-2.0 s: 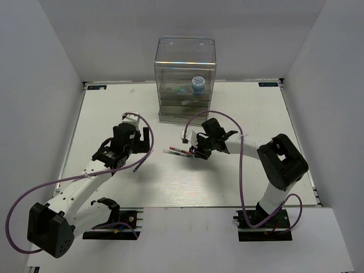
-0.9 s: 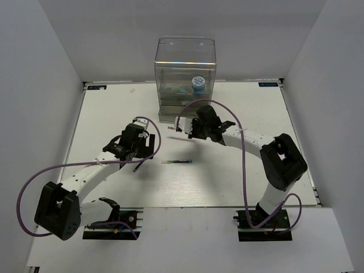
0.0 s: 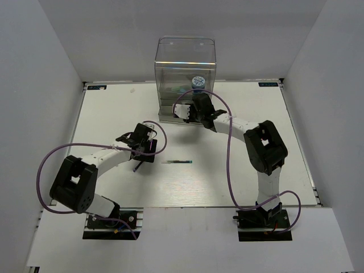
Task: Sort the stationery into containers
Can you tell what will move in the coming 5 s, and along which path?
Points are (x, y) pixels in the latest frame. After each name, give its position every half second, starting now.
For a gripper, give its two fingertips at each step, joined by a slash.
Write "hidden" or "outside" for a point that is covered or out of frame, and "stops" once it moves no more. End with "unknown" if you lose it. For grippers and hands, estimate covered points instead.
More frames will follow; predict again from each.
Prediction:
purple pen: (143, 161) (143, 161) (148, 157) (153, 147) hidden hidden hidden (185, 117) stops
robot's left gripper: (137, 157)/(151, 159) (141, 157)/(148, 159) (146, 157)/(147, 157) (162, 132)/(162, 132) (180, 106)/(181, 107) (185, 100)/(186, 101) (185, 103)/(185, 104) (181, 101)/(185, 110) (165, 96)/(178, 110) (143, 127)/(160, 136) (138, 129)/(155, 136)
robot's right gripper: (195, 115)/(196, 109) (194, 121)/(197, 114) (196, 143)/(200, 131) (205, 137)/(208, 132) (207, 136)/(209, 131) (207, 136)/(210, 131) (207, 135)/(210, 130) (208, 136)/(211, 130) (205, 146)/(208, 135) (202, 157)/(203, 145) (195, 163)/(196, 152)

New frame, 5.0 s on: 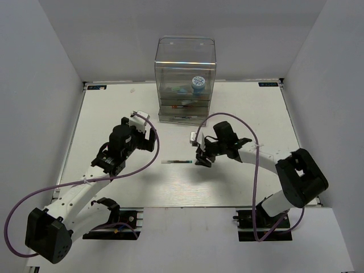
green pen: (177, 162) (177, 162) (177, 162) (177, 160) (178, 146) (179, 119) hidden hidden hidden hidden hidden
robot's left gripper: (138, 129)/(155, 136) (132, 128)/(150, 134) (130, 128)/(148, 133) (130, 128)/(148, 133) (129, 128)/(148, 134) stops
robot's right gripper: (195, 163)/(196, 152) (187, 161)/(188, 151) (185, 164)/(185, 157) (184, 160)/(185, 160) (185, 146)/(185, 146) (188, 116)/(188, 115) (192, 113)/(192, 111) (191, 112)/(191, 111) (187, 131)/(187, 131) (188, 132)/(188, 132) (188, 128)/(188, 128)

